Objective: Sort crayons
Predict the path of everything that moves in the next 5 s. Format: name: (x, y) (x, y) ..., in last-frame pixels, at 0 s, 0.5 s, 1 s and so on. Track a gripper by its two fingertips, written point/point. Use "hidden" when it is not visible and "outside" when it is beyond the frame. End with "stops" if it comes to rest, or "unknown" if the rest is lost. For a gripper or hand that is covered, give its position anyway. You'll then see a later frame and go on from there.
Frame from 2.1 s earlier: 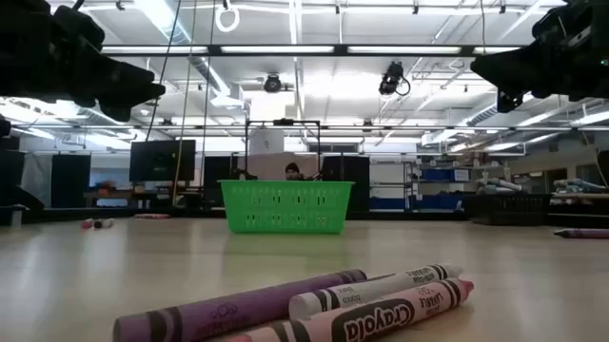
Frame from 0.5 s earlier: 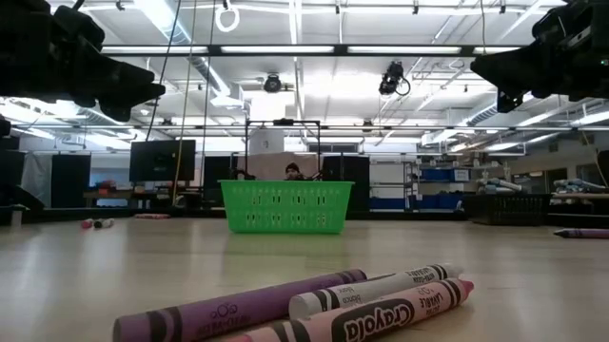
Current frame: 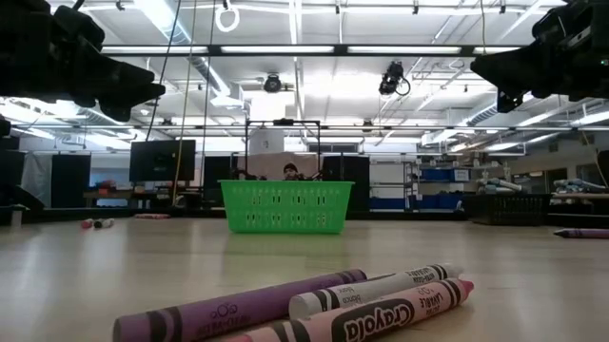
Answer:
robot's right gripper: (474, 63)/(470, 67) (474, 63)/(470, 67) (480, 32)/(476, 35) outside (414, 36)/(413, 44) (457, 128)/(450, 134) (572, 182)/(539, 184) outside/(578, 232) outside/(589, 235) outside/(599, 237) outside

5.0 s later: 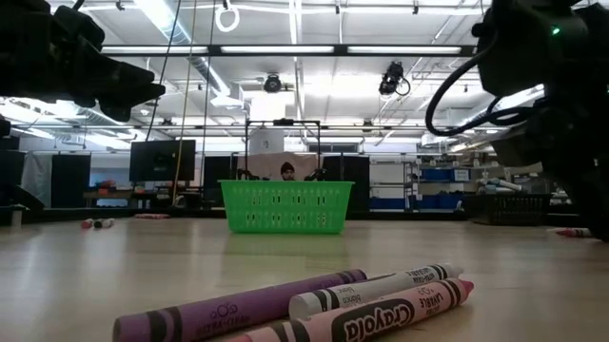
purple crayon: hidden hidden hidden hidden hidden (567, 192) (502, 168) (474, 164) (477, 182) (481, 193) hidden
robot's right gripper: outside outside outside outside outside (563, 202)/(554, 200) (476, 167)/(473, 165) (460, 148)/(462, 147) (478, 187)/(482, 186) (463, 186)/(475, 185) (477, 151)/(483, 153)

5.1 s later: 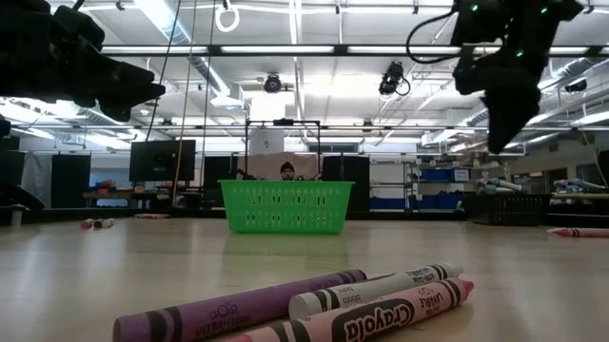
white crayon: (582, 230) (579, 230) (576, 229) (571, 229) (562, 228) (555, 227) (550, 226) (544, 225) (540, 224) stops
robot's right gripper: (494, 151)/(498, 154) (601, 205)/(579, 204) outside/(596, 233) outside/(594, 237) (591, 241)/(584, 239) (586, 239)/(580, 237) outside outside outside outside outside

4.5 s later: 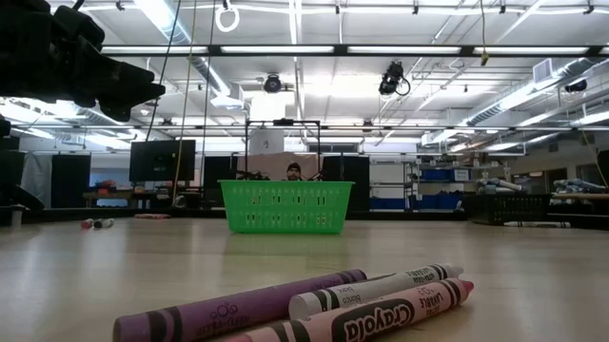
white crayon: (537, 224) (537, 224) (537, 224) (537, 224) (537, 224) (537, 224) (537, 224) (538, 224) (548, 225) (509, 227) (437, 229)
robot's right gripper: outside outside (545, 192)/(535, 186) (519, 213)/(513, 207) (517, 209)/(515, 202) (520, 215)/(514, 210) (538, 227)/(527, 222) (540, 230)/(532, 227) (549, 230)/(543, 229) (511, 229)/(505, 227) (412, 208)/(410, 207)

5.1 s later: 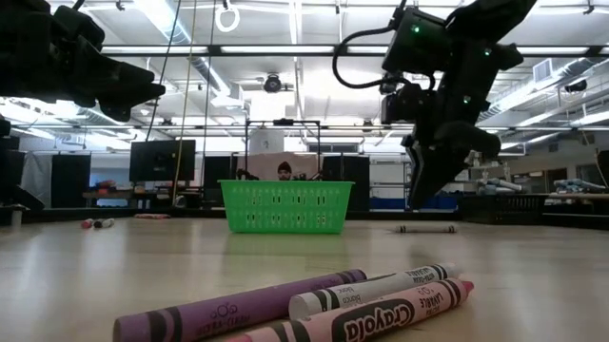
white crayon: (422, 229) (422, 229) (422, 229) (420, 226) (410, 210) (399, 194) (378, 189) (340, 202) (302, 214) (279, 222) (279, 223)
robot's right gripper: (411, 207)/(409, 205) (383, 210)/(381, 208) (417, 224)/(413, 222) (414, 236)/(411, 233) (414, 238)/(412, 237) (397, 227)/(395, 226) (358, 130)/(358, 130) (259, 140)/(260, 140) (267, 180)/(268, 180) (270, 142)/(276, 144) (401, 84)/(359, 103)

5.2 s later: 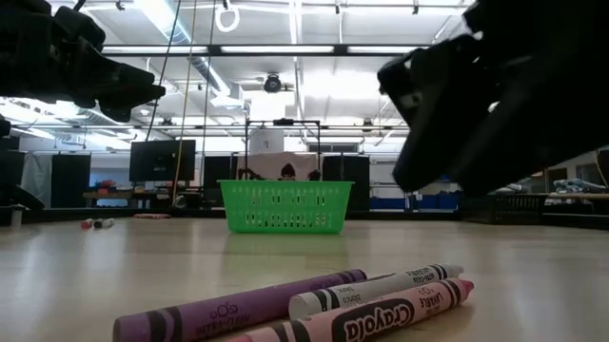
white crayon: (377, 290) (377, 290) (377, 290) (377, 290) (354, 257) (325, 217) (297, 176) (295, 192) (299, 222) stops
purple crayon: (241, 307) (241, 307) (241, 307) (241, 307) (211, 292) (175, 273) (138, 254) (127, 249) stops
robot's right gripper: (432, 183)/(384, 180) (419, 194)/(376, 197) (430, 215)/(385, 212) (448, 293)/(398, 278) (444, 293)/(430, 289) (352, 74)/(347, 77) (304, 164)/(305, 163) (298, 125)/(299, 133) (458, 98)/(393, 124) (416, 236)/(349, 228) outside

